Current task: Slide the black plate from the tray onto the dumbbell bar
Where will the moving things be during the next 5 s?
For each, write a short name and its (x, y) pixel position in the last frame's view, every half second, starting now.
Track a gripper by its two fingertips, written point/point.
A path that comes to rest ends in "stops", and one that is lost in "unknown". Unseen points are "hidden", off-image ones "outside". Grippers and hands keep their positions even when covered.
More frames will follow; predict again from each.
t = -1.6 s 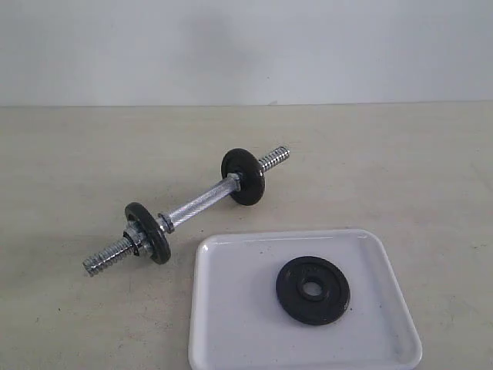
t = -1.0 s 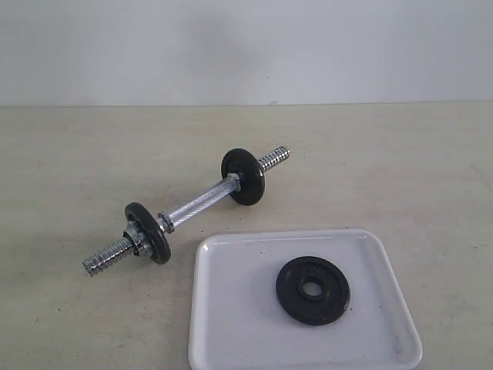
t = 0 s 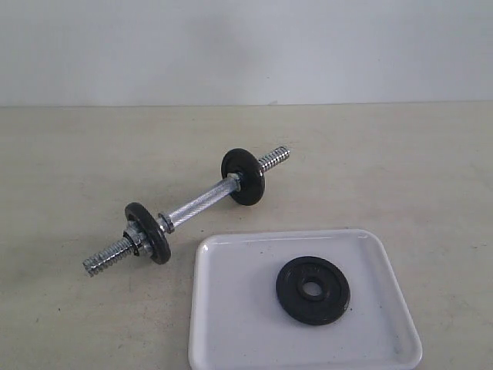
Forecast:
robot's left gripper: outside outside outside outside outside outside outside outside outside (13, 161)/(16, 163) (55, 177)/(56, 180)

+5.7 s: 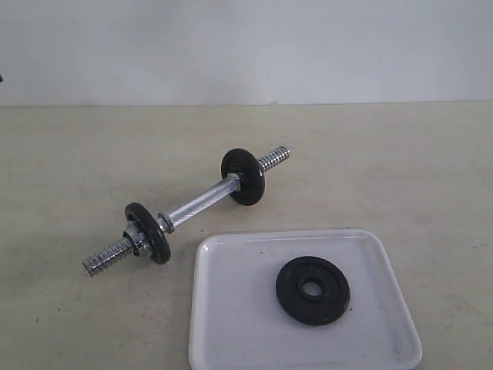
chrome dumbbell bar with plates: (191, 208) (191, 208) (191, 208) (191, 208) (191, 208) (191, 208) (191, 208) (193, 203) (184, 211) (170, 219) (156, 222)
robot's left gripper: outside (115, 107)/(118, 109) (181, 171)/(186, 178) (175, 146)/(214, 179) (201, 171)/(237, 206) (223, 177)/(254, 210) (214, 194)/(238, 218) (224, 199)/(235, 210) (216, 205)/(226, 215) (202, 215)/(212, 226) (187, 200)/(197, 212)

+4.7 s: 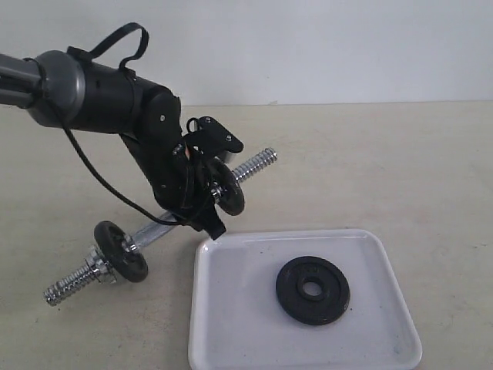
chrome dumbbell bar with plates: (165, 223) (150, 221) (132, 222) (121, 196) (112, 196) (109, 200) (109, 201) (112, 202) (116, 209) (117, 213) (118, 217)
robot's left gripper: (197, 211)/(207, 223) (181, 192)/(191, 205) (161, 196)/(172, 210) (151, 160)/(163, 174) (143, 168)/(156, 183) (141, 173)/(153, 188) (140, 174)/(153, 189) (144, 176)/(156, 190) (145, 184)/(158, 198) (148, 185)/(161, 199) (153, 187)/(167, 200)
robot's right gripper: outside outside (455, 247)/(459, 245) (378, 222)/(421, 213) (328, 248)/(380, 233) (324, 245)/(359, 205) (415, 246)/(418, 188) (461, 278)/(475, 258) (328, 282)/(392, 264) (296, 277)/(373, 259) (298, 301)/(366, 270)

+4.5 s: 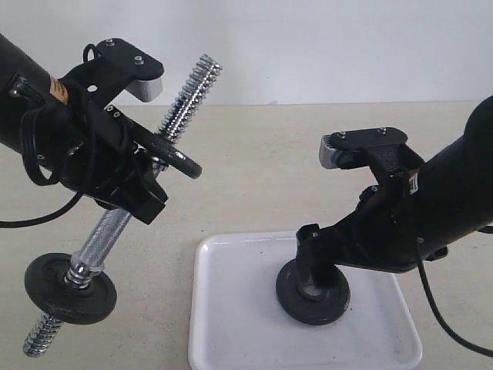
chrome dumbbell bar with plates: (117, 213) (118, 217) (119, 220) (119, 220) (119, 220) (118, 222) (117, 223) (117, 223) (117, 223) (117, 223) (114, 226)
robot's left gripper: (148, 185)/(161, 199) (153, 187)/(167, 200) (151, 192)/(164, 205) (151, 191)/(165, 204) (151, 191)/(165, 204) (150, 194)/(163, 207) (150, 194)/(163, 207) (150, 194)/(163, 207) (150, 194)/(163, 207) (150, 194)/(163, 207) (148, 199)/(160, 212)
robot's right gripper: (296, 277)/(373, 259) (298, 301)/(366, 270) (284, 304)/(350, 275) (282, 312)/(346, 284) (260, 308)/(317, 269) (282, 320)/(341, 279) (286, 326)/(346, 285) (281, 325)/(342, 286) (275, 322)/(337, 285) (276, 316)/(331, 286) (275, 310)/(330, 281)

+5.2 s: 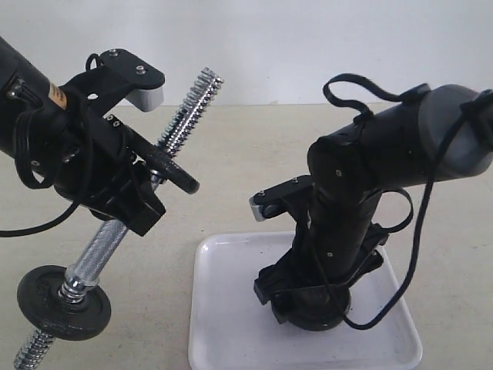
chrome dumbbell bar with plates: (112, 227) (103, 239) (94, 251) (85, 264) (90, 265) (105, 265) (124, 263) (129, 254) (133, 251) (142, 240) (133, 236)
black weight plate: (312, 294) (313, 254) (315, 214) (316, 174) (277, 150) (276, 149) (263, 136) (266, 133) (263, 133) (243, 129) (240, 116)
robot's left gripper: (147, 198)/(160, 212) (142, 208)/(154, 223) (120, 236)/(130, 253) (117, 243)/(124, 262) (132, 248)/(135, 269) (145, 250)/(147, 272) (161, 248)/(162, 271) (165, 239)/(166, 261) (169, 236)/(171, 258) (178, 222)/(181, 243) (169, 210)/(172, 233)
robot's right gripper: (279, 311)/(337, 281) (280, 276)/(340, 246) (285, 225)/(351, 195) (268, 183)/(340, 159) (232, 158)/(307, 143) (230, 157)/(306, 142) (215, 144)/(293, 135) (216, 142)/(294, 134) (210, 143)/(287, 137) (189, 139)/(268, 135) (185, 125)/(267, 123)

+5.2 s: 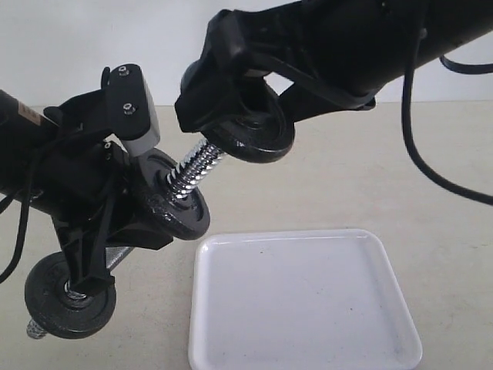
chrome dumbbell bar with plates: (129, 234) (138, 227) (136, 223) (141, 213) (151, 199) (159, 188) (146, 215) (136, 236) (132, 249) (118, 251) (93, 246)
black weight plate: (238, 110) (251, 97) (247, 98) (236, 98) (226, 94) (216, 94) (192, 152) (180, 187) (183, 194) (169, 187) (137, 174)
robot's left gripper: (167, 213)/(170, 236) (173, 207)/(177, 230) (174, 205)/(177, 228) (170, 202)/(173, 226) (190, 159)/(198, 181) (190, 160)/(198, 182) (184, 175)/(190, 198) (166, 213)/(171, 236) (164, 219)/(173, 237) (161, 218)/(172, 234) (124, 205)/(138, 215)
robot's right gripper: (185, 116)/(268, 113) (206, 106)/(289, 97) (204, 102)/(288, 93) (183, 106)/(268, 104) (158, 82)/(247, 93) (163, 89)/(248, 90) (164, 62)/(261, 58) (272, 19)/outside (338, 113)/(439, 72) (343, 136)/(442, 93) (342, 190)/(438, 149)

